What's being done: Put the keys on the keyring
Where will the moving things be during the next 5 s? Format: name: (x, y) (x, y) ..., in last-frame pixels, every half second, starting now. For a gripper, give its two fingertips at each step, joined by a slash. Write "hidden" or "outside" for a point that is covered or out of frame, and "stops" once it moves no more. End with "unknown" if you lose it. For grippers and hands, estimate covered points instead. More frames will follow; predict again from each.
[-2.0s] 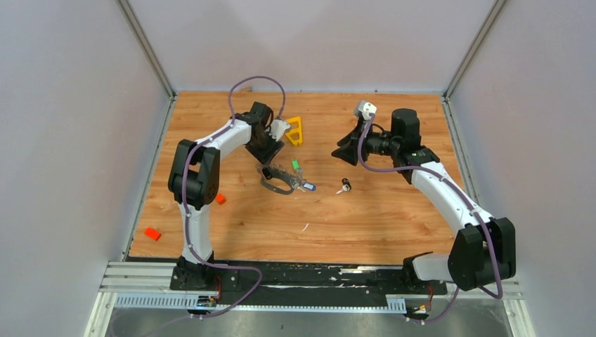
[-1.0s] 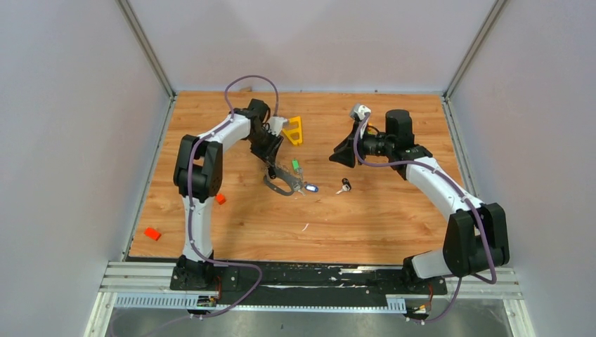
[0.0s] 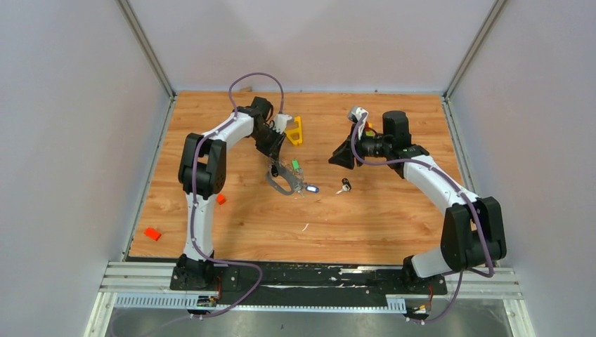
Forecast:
large metal keyring with tagged keys: (285, 180) (291, 173) (297, 166) (299, 164) (303, 165) (309, 173) (310, 174) (311, 180) (312, 186) (310, 200) (309, 198)
left gripper: (274, 159)/(277, 159) (276, 155)/(279, 155) (277, 151)/(280, 150) (287, 154)/(289, 152) (297, 159)/(299, 156) (302, 166)/(304, 163) (302, 166)/(303, 162) (303, 171)/(303, 160) (303, 176)/(302, 160) (302, 181)/(304, 168) (307, 180)/(308, 170)
right gripper: (329, 161)/(333, 153) (328, 162)/(333, 154) (328, 163)/(332, 154) (318, 165)/(321, 156) (307, 167)/(309, 157) (304, 166)/(306, 161) (304, 165)/(306, 162) (307, 167)/(309, 165) (310, 172)/(311, 169) (312, 187)/(313, 184) (311, 183)/(312, 180)

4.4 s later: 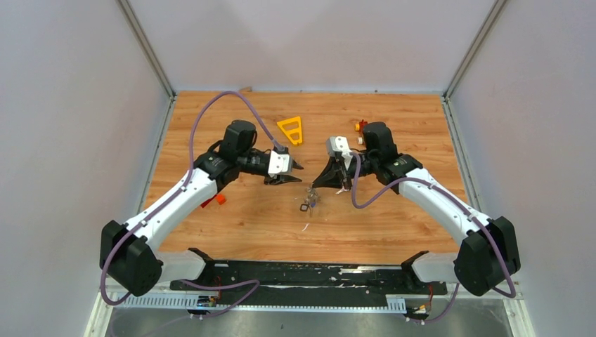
large metal keyring with tagged keys: (310, 200) (310, 198) (309, 197) (313, 188) (318, 179) (323, 179) (328, 178) (333, 177) (338, 176) (343, 175) (348, 174)
key with black tag: (345, 186) (345, 186) (345, 186) (345, 186) (344, 187) (342, 188) (340, 189) (338, 191) (336, 192) (333, 193) (331, 195)
left gripper: (302, 181)/(304, 168) (306, 180)/(308, 170) (309, 179)/(310, 170) (308, 175)/(307, 162) (310, 174)/(310, 160) (310, 176)/(311, 164) (310, 178)/(311, 167) (310, 180)/(311, 170) (310, 182)/(312, 173) (309, 184)/(312, 177) (309, 186)/(312, 180)
right gripper: (312, 187)/(313, 184) (311, 184)/(312, 181) (310, 181)/(311, 178) (313, 172)/(314, 170) (318, 164)/(319, 163) (323, 164)/(324, 162) (329, 163)/(330, 161) (334, 162)/(335, 160) (340, 161)/(341, 159) (346, 160)/(346, 158) (351, 160)/(352, 157)

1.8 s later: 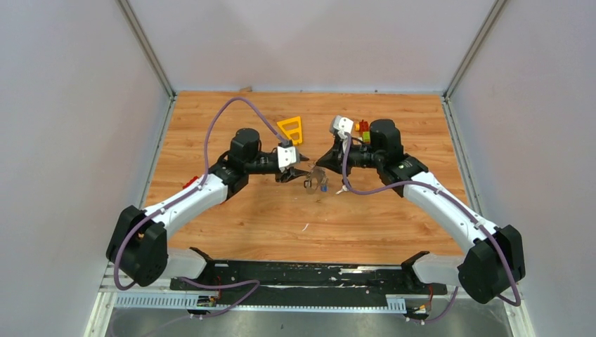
large metal keyring with tagged keys: (317, 180) (321, 179) (326, 178) (331, 177) (336, 176) (341, 176) (346, 175) (351, 174) (356, 173) (360, 172) (365, 172)
key with black tag: (345, 186) (342, 188) (340, 189) (338, 190) (336, 191) (334, 193) (332, 194) (330, 195) (328, 197) (326, 198) (324, 199)
left gripper: (310, 173)/(310, 159) (310, 175)/(310, 162) (310, 177)/(311, 166) (310, 179)/(311, 169) (310, 181)/(312, 172) (309, 183)/(312, 175) (309, 186)/(312, 179) (309, 188)/(313, 182) (309, 190)/(313, 185) (309, 192)/(313, 188) (309, 194)/(314, 192)
right gripper: (316, 165)/(317, 163) (321, 164)/(322, 162) (327, 163)/(328, 161) (332, 162)/(333, 160) (338, 162)/(339, 159) (343, 161)/(344, 159) (349, 160)/(350, 158) (355, 159)/(355, 157) (360, 158)/(361, 156) (366, 157)/(367, 155) (371, 157)/(372, 154)

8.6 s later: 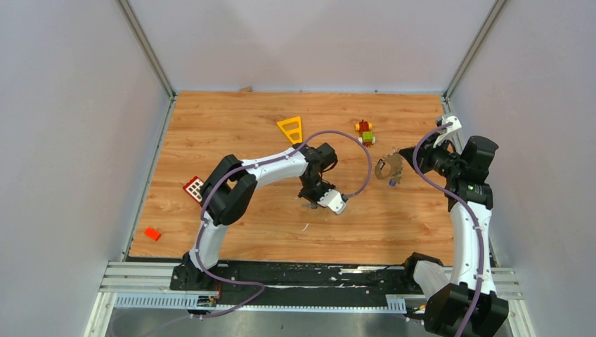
large metal keyring with tagged keys: (389, 168) (389, 168) (376, 171) (343, 180) (325, 190) (320, 199) stops
key with black tag: (314, 206) (314, 206) (314, 200) (313, 185) (307, 177) (309, 182) (312, 185) (315, 185) stops
left gripper: (310, 203)/(315, 206) (311, 203)/(315, 205) (311, 197)/(314, 198) (311, 182)/(313, 180) (305, 174)/(307, 172) (308, 179)/(310, 177) (312, 181)/(313, 179) (314, 182)/(316, 180) stops
right gripper: (399, 153)/(399, 150) (399, 153)/(399, 150) (385, 157)/(386, 154) (349, 166)/(350, 164) (328, 177)/(329, 174) (321, 185)/(322, 183) stops

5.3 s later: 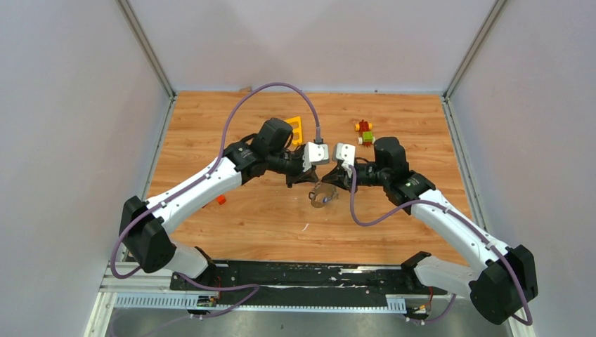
key with black tag: (318, 183) (318, 183) (318, 184) (319, 184) (319, 187) (320, 191) stops

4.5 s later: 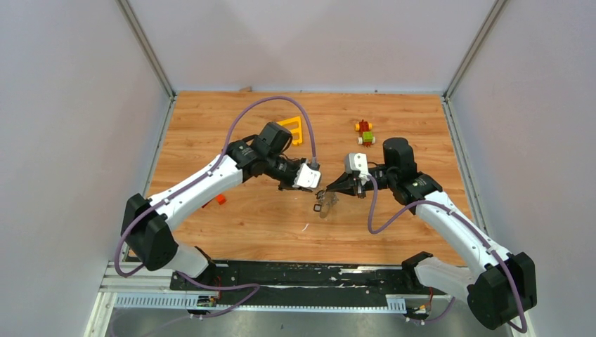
left gripper: (315, 193)/(318, 190) (316, 189)/(318, 185) (318, 191)/(322, 187) (320, 190)/(323, 186) (321, 188)/(323, 185) (321, 186)/(323, 183) stops

